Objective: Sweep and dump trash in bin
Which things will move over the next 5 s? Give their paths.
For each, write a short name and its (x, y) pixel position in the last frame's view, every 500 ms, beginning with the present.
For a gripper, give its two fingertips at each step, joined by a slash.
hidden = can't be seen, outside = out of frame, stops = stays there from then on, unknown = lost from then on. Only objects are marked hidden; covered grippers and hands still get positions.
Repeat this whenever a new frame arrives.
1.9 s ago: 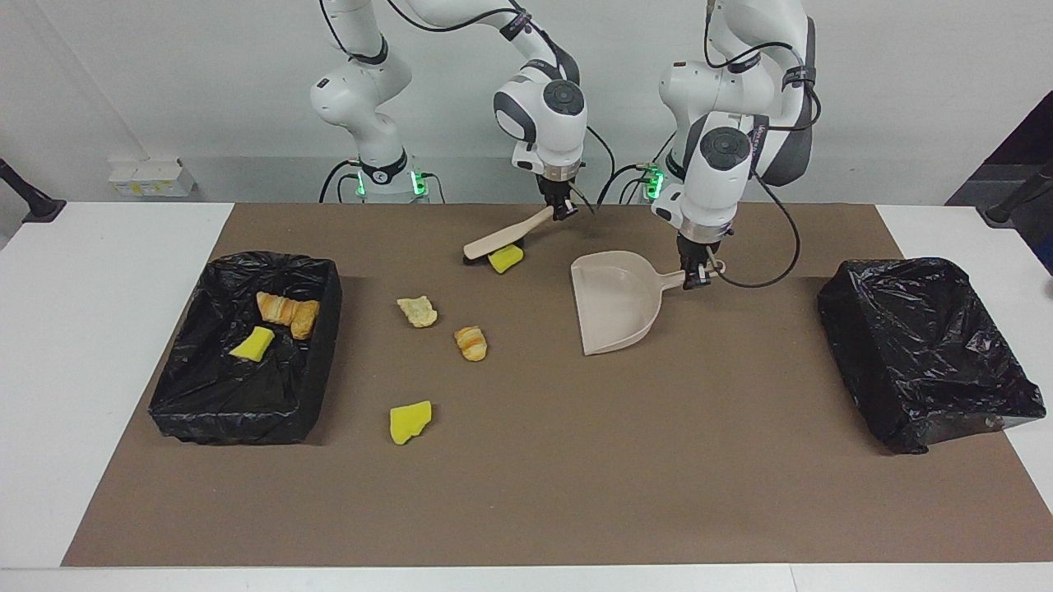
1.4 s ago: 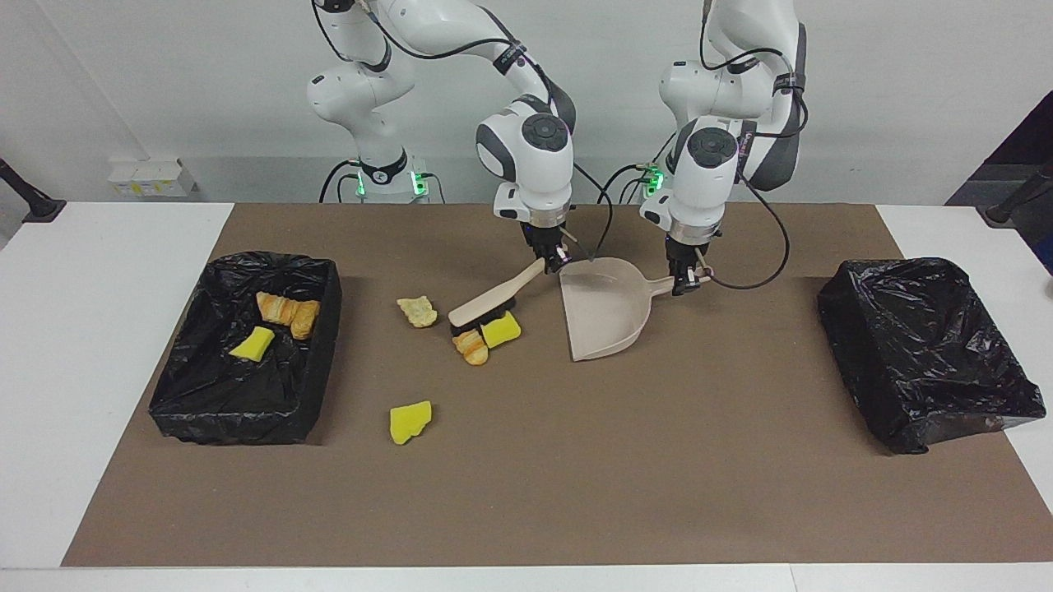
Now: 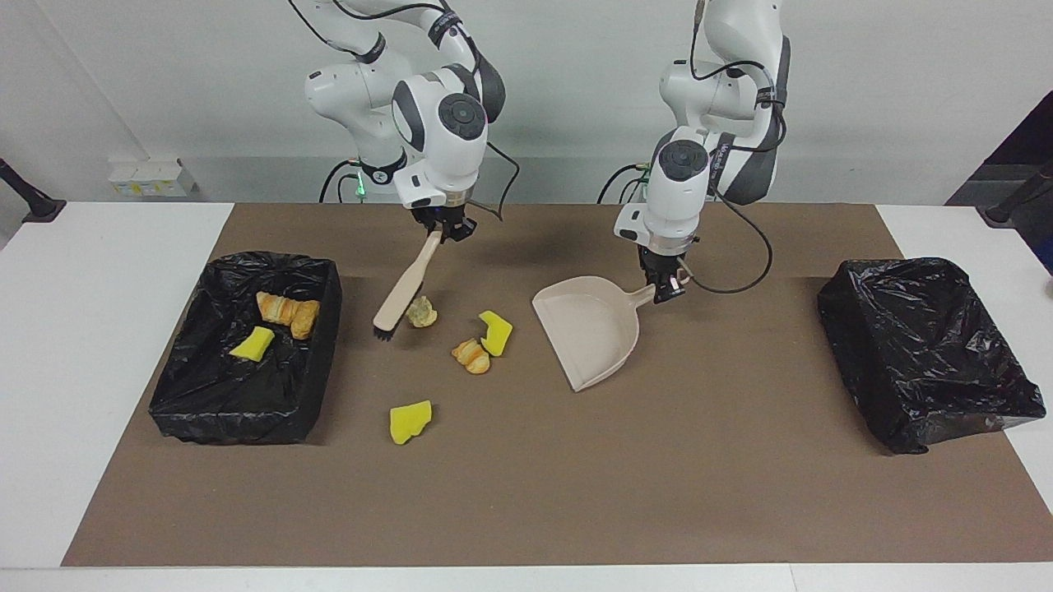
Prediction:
beige hand brush: (406, 286) (392, 280) (417, 299) (472, 317) (526, 297) (552, 277) (514, 301) (423, 357) (362, 408) (395, 410) (453, 371)
yellow sponge piece: (495, 332) (495, 332) (495, 332) (521, 340) (558, 322) (578, 316) (578, 299) stops
yellow sponge piece: (410, 421) (410, 421) (410, 421) (410, 421) (410, 421) (410, 421) (410, 421) (410, 421) (410, 421) (425, 409) (477, 368)
pale bread piece: (418, 311) (418, 311) (436, 316) (493, 332) (524, 318) (528, 317) stops
golden croissant piece: (472, 355) (472, 355) (472, 355) (485, 363) (531, 351) (533, 350) (533, 350) (533, 350) (533, 350) (533, 350) (548, 343)
robot's right gripper: (432, 236)/(442, 241) (411, 230)/(422, 235) (430, 251)/(442, 254) (476, 266)/(488, 267) (513, 247)/(524, 245) (531, 231)/(542, 228) (496, 249)/(508, 247) (406, 306)/(419, 303) (331, 350)/(345, 347) (368, 354)/(381, 350) (437, 316)/(449, 312)

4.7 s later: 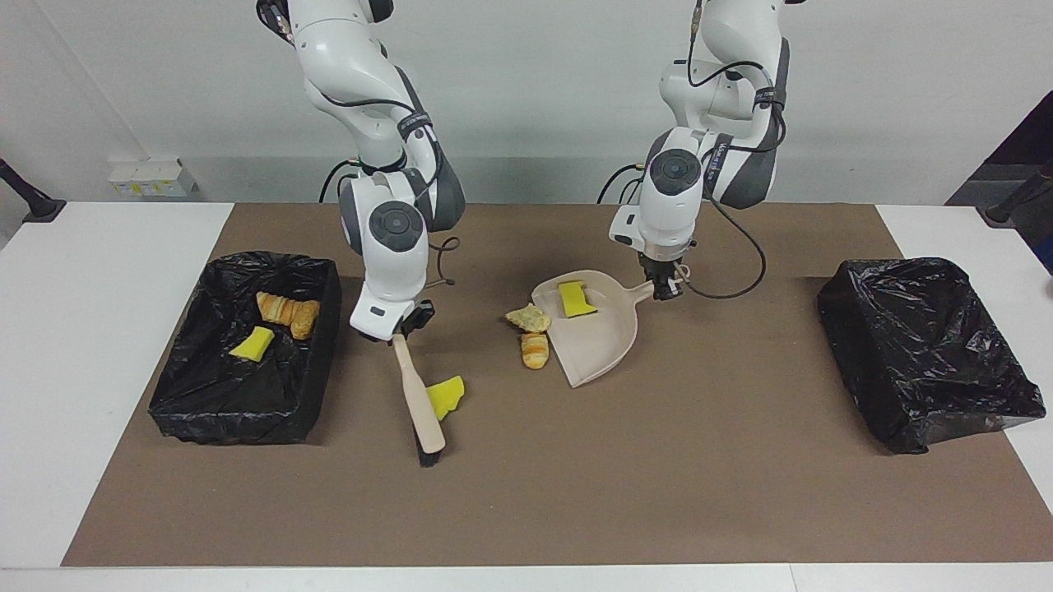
beige hand brush: (416, 400) (476, 353) (530, 318) (559, 303) (541, 295) (526, 293) (529, 288) (544, 274) (573, 237) (573, 214) (574, 216)
beige dustpan: (591, 322) (590, 323) (586, 326) (582, 329) (583, 329) (596, 339) (663, 342) (762, 337) (881, 318) (967, 299) (974, 316)
yellow sponge piece: (577, 298) (576, 299) (584, 303) (596, 308) (593, 310) (605, 320) (672, 321) (768, 315) (888, 301) (980, 280) (973, 305)
yellow sponge piece: (443, 396) (497, 351) (549, 319) (581, 311) (573, 321) (581, 334) (648, 337) (747, 332) (862, 314) (940, 296) (919, 328)
pale bread piece: (528, 317) (534, 308) (549, 302) (569, 302) (569, 306) (575, 317) (638, 319) (733, 311) (846, 295) (925, 278) (920, 310)
golden croissant piece: (533, 350) (558, 339) (582, 336) (597, 343) (596, 345) (610, 354) (679, 359) (778, 357) (896, 338) (978, 317) (955, 348)
robot's left gripper: (651, 286)/(658, 298) (651, 287)/(658, 299) (649, 290)/(656, 302) (645, 297)/(651, 308) (643, 297)/(650, 309) (652, 310)/(660, 322) (721, 308)/(729, 322) (839, 309)/(850, 324) (968, 287)/(978, 302) outside outside
robot's right gripper: (391, 342)/(404, 338) (459, 296)/(470, 292) (497, 271)/(508, 266) (530, 257)/(541, 253) (516, 247)/(527, 244) (503, 239)/(516, 237) (506, 238)/(519, 235) (536, 224)/(548, 223) (567, 190)/(579, 190) (563, 172)/(573, 173) (563, 179)/(573, 179)

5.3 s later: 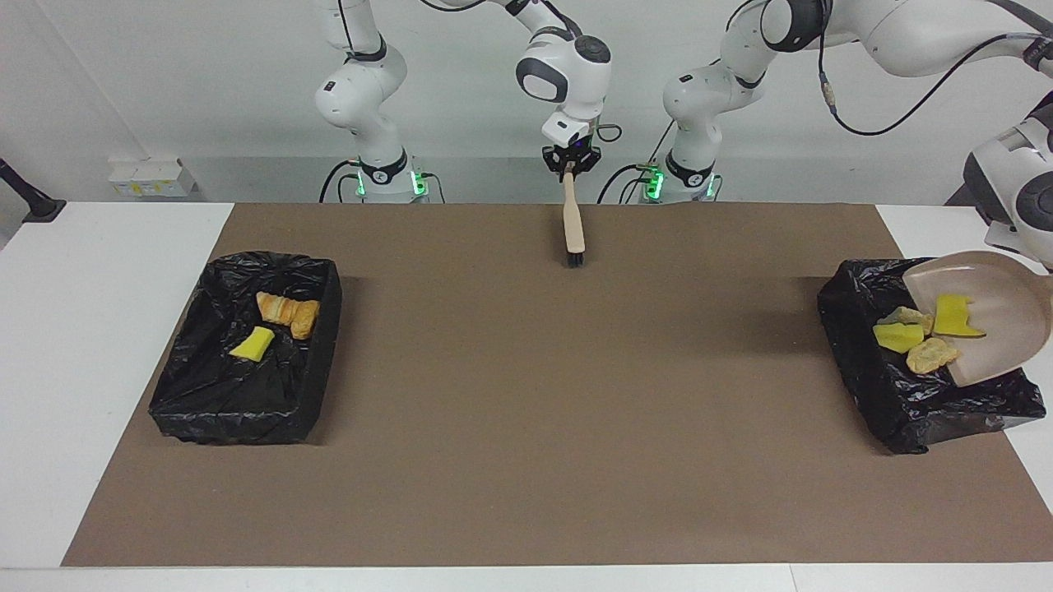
beige dustpan: (982, 312) (1013, 273) (1004, 283) (938, 319) (862, 358) (764, 394) (662, 400) (595, 384) (592, 375) stops
robot's left gripper: outside outside outside (1031, 248)/(1048, 262) (918, 288)/(937, 299) (789, 320)/(808, 327) (668, 324)/(685, 328) (583, 314)/(598, 315) (586, 313)/(624, 311) (684, 333)/(731, 329) (783, 315)/(835, 315)
robot's right gripper: (562, 181)/(572, 181) (561, 184)/(571, 184) (560, 187)/(575, 187) (562, 194)/(582, 194) (534, 194)/(560, 195) (441, 222)/(489, 226) (318, 212)/(373, 218) (252, 194)/(313, 203) (261, 194)/(323, 202) stops

